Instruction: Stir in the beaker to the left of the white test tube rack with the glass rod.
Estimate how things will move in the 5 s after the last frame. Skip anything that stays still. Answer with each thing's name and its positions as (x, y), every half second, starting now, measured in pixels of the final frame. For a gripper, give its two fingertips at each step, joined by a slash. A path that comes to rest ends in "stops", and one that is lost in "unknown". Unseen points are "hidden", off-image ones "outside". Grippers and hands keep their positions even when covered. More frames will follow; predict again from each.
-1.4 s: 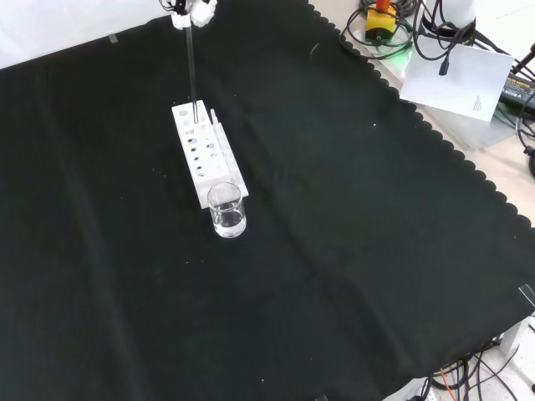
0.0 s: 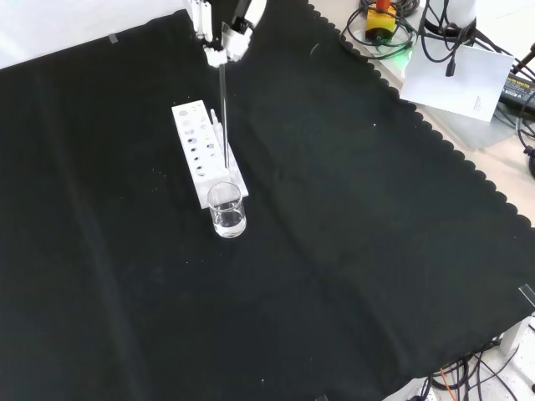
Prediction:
glass stirring rod: (223, 100) (219, 119) (214, 137) (211, 154) (212, 167) (211, 168) (210, 163) (226, 165) (226, 175) (210, 167) (215, 163)
robot gripper: (217, 58)/(231, 52) (212, 82)/(225, 75) (206, 104)/(219, 96) (203, 123)/(215, 115) (204, 139)/(217, 130) (201, 141)/(214, 133) (200, 134)/(212, 125) (217, 136)/(229, 128) (219, 151)/(232, 142) (200, 140)/(212, 131) (204, 135)/(217, 126)

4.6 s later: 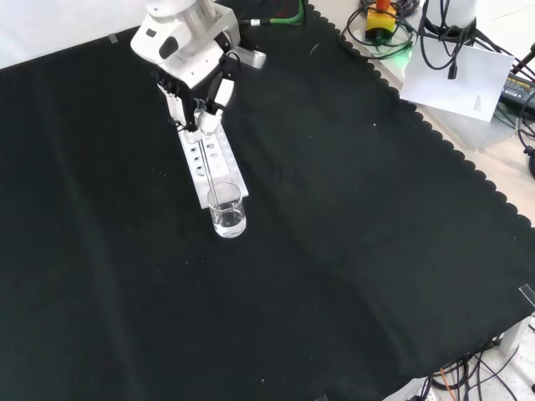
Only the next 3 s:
glass stirring rod: (206, 165) (217, 163) (232, 172) (208, 168) (208, 161) (221, 163) (217, 166)
robot gripper: (195, 136)/(207, 128) (206, 134)/(219, 125) (225, 148)/(238, 139) (198, 141)/(211, 132) (195, 131)/(207, 122) (211, 132)/(223, 124) (208, 137)/(220, 128)

